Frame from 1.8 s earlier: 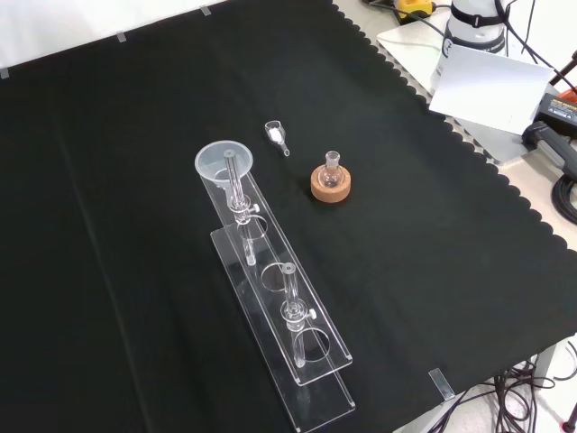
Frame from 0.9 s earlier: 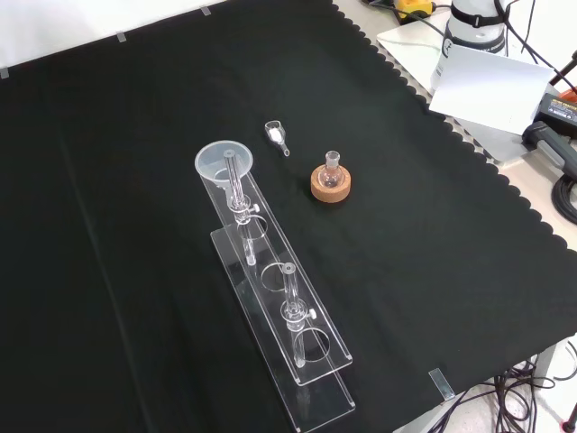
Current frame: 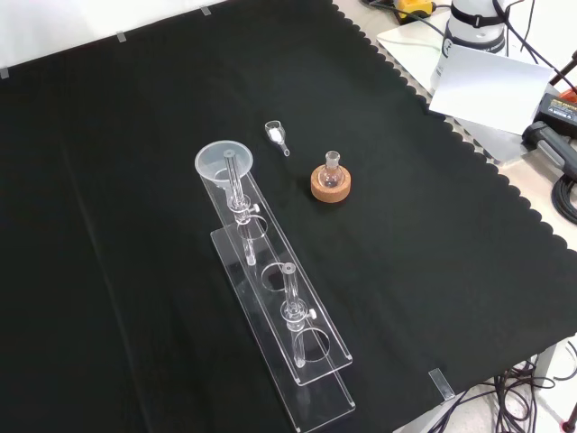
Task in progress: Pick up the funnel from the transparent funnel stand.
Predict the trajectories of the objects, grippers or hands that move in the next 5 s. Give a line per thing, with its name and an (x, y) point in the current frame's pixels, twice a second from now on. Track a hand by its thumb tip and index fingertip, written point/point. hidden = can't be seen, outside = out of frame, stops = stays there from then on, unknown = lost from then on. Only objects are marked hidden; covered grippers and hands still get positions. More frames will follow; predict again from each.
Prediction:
white five-fingered robot hand: outside outside (308, 51)/(206, 32) (298, 96)/(196, 91) (288, 142)/(186, 151) (284, 156)/(182, 170) (281, 161)/(179, 180) (273, 165)/(173, 184) (269, 164)/(179, 187) (271, 163)/(188, 186) (273, 160)/(191, 183)

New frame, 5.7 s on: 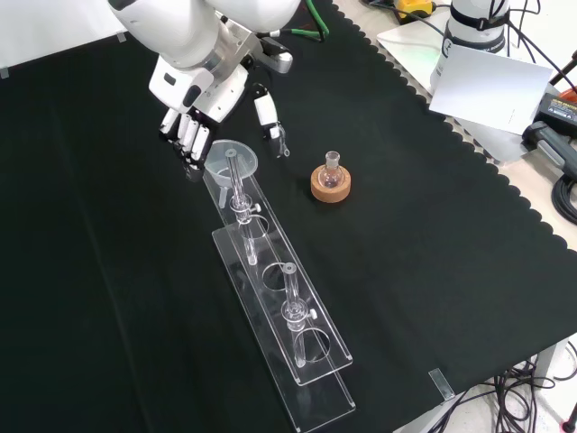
white five-fingered robot hand: (277, 155)/(195, 179) (288, 156)/(195, 182) (283, 162)/(189, 186) (274, 163)/(180, 187) (274, 162)/(184, 187) (273, 164)/(187, 189) (273, 167)/(190, 190) (270, 166)/(191, 187) (269, 165)/(192, 184) (268, 163)/(193, 183) (264, 156)/(194, 170)

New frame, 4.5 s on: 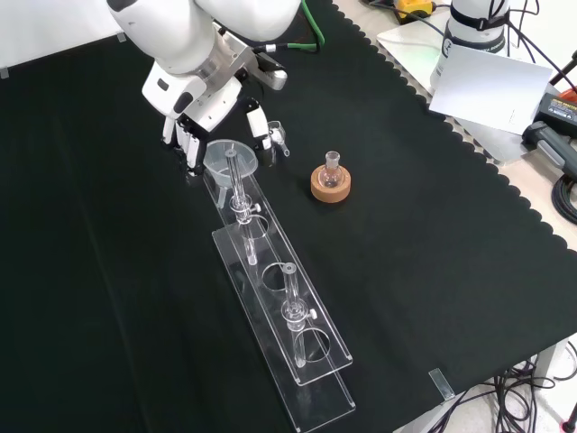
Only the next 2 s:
translucent plastic funnel: (229, 164) (226, 157) (225, 144) (228, 128) (231, 117)
white five-fingered robot hand: (268, 163)/(193, 183) (264, 156)/(194, 170) (264, 144)/(195, 156) (268, 126)/(197, 139) (271, 115)/(198, 126)

